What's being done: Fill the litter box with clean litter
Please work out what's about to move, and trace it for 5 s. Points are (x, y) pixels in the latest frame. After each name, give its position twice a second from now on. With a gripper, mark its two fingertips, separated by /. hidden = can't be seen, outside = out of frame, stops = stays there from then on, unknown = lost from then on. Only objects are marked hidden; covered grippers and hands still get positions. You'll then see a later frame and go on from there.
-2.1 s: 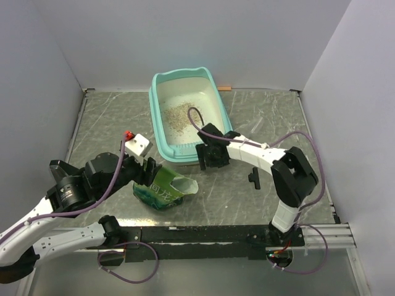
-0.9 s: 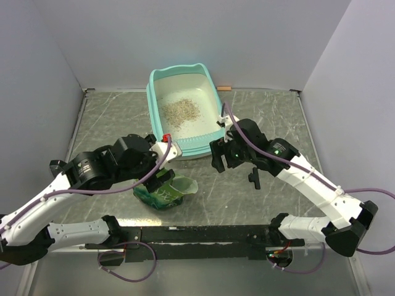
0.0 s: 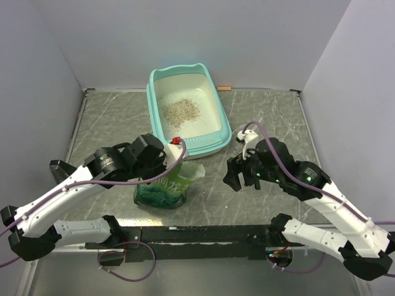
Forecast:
green litter bag: (167, 185) (185, 178) (185, 182) (184, 182) (183, 182) (181, 182) (181, 183) (179, 184) (180, 185) (184, 184) (195, 185)
robot's left gripper: (158, 169)/(158, 169) (167, 173)/(167, 173) (173, 173)/(173, 173) (170, 172)/(170, 172) (169, 172)/(169, 172) (166, 173)/(166, 173) (165, 172)/(165, 172) (162, 173)/(162, 173) (161, 166)/(167, 174) (166, 166)/(175, 178) (178, 170)/(186, 180)
robot's right gripper: (224, 179)/(238, 169) (225, 176)/(237, 160) (210, 179)/(214, 157) (196, 174)/(193, 151) (188, 181)/(184, 159) (191, 180)/(189, 165) (204, 174)/(204, 164) (198, 174)/(198, 172) (200, 175)/(200, 175) (206, 176)/(206, 176) (218, 178)/(218, 178)

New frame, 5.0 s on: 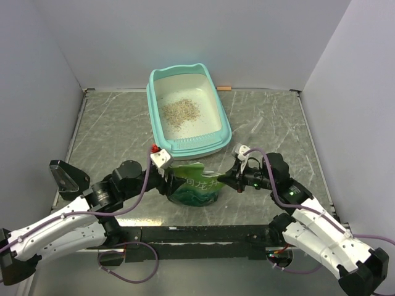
green litter bag: (195, 185) (198, 187) (199, 190) (193, 190) (190, 190) (190, 191) (191, 191) (192, 193) (194, 200) (194, 203) (195, 207)
robot's left gripper: (177, 169)/(186, 180) (186, 176)/(186, 176) (184, 180)/(184, 180) (175, 179)/(175, 179) (175, 179)/(175, 179) (176, 179)/(176, 179) (177, 180)/(177, 180) (177, 181)/(177, 181) (174, 192)/(174, 192) (174, 203)/(174, 203) (172, 212)/(172, 212)
robot's right gripper: (218, 178)/(218, 178) (223, 181)/(223, 181) (218, 183)/(223, 172) (207, 188)/(209, 173) (207, 183)/(207, 181) (211, 189)/(211, 184) (212, 187)/(212, 185) (213, 187)/(213, 187) (216, 193)/(216, 193) (216, 201)/(216, 201) (219, 206)/(219, 206)

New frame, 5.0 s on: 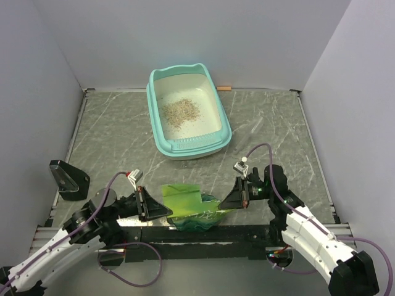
robot's left gripper: (171, 212)/(171, 212) (175, 216)/(175, 216) (174, 215)/(174, 215) (173, 214)/(173, 214) (173, 213)/(173, 213) (173, 210)/(173, 210) (160, 179)/(162, 179) (188, 196)/(191, 198) (190, 198)/(195, 201) (191, 200)/(198, 207) (184, 208)/(193, 223)
robot's right gripper: (218, 206)/(218, 206) (222, 193)/(227, 190) (209, 195)/(213, 183) (210, 218)/(211, 204) (209, 215)/(210, 201) (209, 213)/(209, 211) (208, 211)/(208, 211) (207, 207)/(207, 207) (209, 207)/(209, 207) (210, 210)/(210, 210) (212, 210)/(212, 210)

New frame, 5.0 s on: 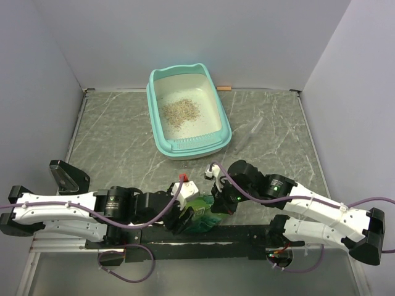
green litter bag: (194, 212) (195, 212) (196, 209) (184, 198) (182, 198) (181, 198) (180, 199) (179, 200) (181, 199) (184, 197) (187, 195)
robot's left gripper: (185, 208)/(193, 223) (188, 208)/(195, 222) (191, 207)/(191, 207) (179, 192)/(179, 192) (172, 198)/(172, 198) (171, 198)/(171, 198) (171, 198)/(171, 198) (170, 199)/(170, 199) (169, 198)/(169, 198) (175, 190)/(175, 190) (179, 192)/(179, 192)
robot's right gripper: (212, 210)/(212, 210) (212, 211)/(212, 211) (211, 212)/(214, 205) (207, 178)/(217, 158) (220, 197)/(220, 176) (212, 203)/(209, 185) (207, 197)/(203, 179) (205, 191)/(203, 181) (204, 188)/(204, 188) (214, 183)/(214, 183) (217, 182)/(219, 176)

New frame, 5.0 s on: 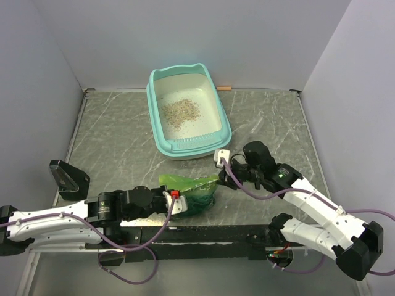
robot's left gripper: (179, 192)/(179, 192) (177, 191)/(177, 191) (177, 191)/(177, 191) (176, 192)/(176, 192) (187, 193)/(188, 199) (186, 191)/(186, 191) (185, 190)/(185, 190) (184, 190)/(184, 192) (180, 182)/(182, 188) stops
robot's right gripper: (217, 182)/(219, 175) (216, 174)/(220, 160) (205, 192)/(203, 176) (200, 189)/(200, 189) (203, 192)/(203, 192) (208, 188)/(209, 170) (226, 151)/(247, 141) (241, 173)/(256, 167) (247, 178)/(256, 172) (252, 177)/(258, 174) (254, 175)/(256, 174)

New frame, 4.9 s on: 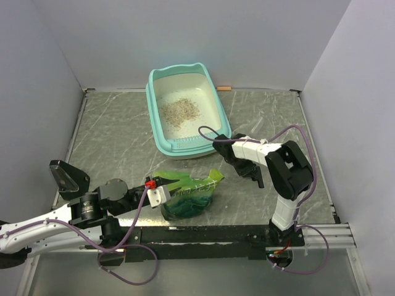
black bag clip: (257, 177) (257, 177) (257, 177) (259, 176) (247, 160) (234, 153) (222, 167) (209, 180) (200, 189) stops
robot's left gripper: (179, 181)/(181, 187) (179, 181)/(181, 187) (179, 181)/(181, 187) (180, 182)/(182, 188) (179, 180)/(181, 187) (191, 171)/(194, 181) (195, 179)/(197, 192) (192, 176)/(195, 191) (193, 176)/(196, 191) (195, 185)/(195, 185) (193, 186)/(193, 186)
robot's right gripper: (254, 175)/(256, 174) (253, 176)/(259, 172) (255, 174)/(257, 172) (256, 172)/(256, 172) (253, 152)/(253, 152) (234, 151)/(234, 151) (220, 167)/(220, 167) (210, 180)/(210, 180) (207, 181)/(207, 181) (206, 180)/(206, 180) (208, 188)/(209, 167)

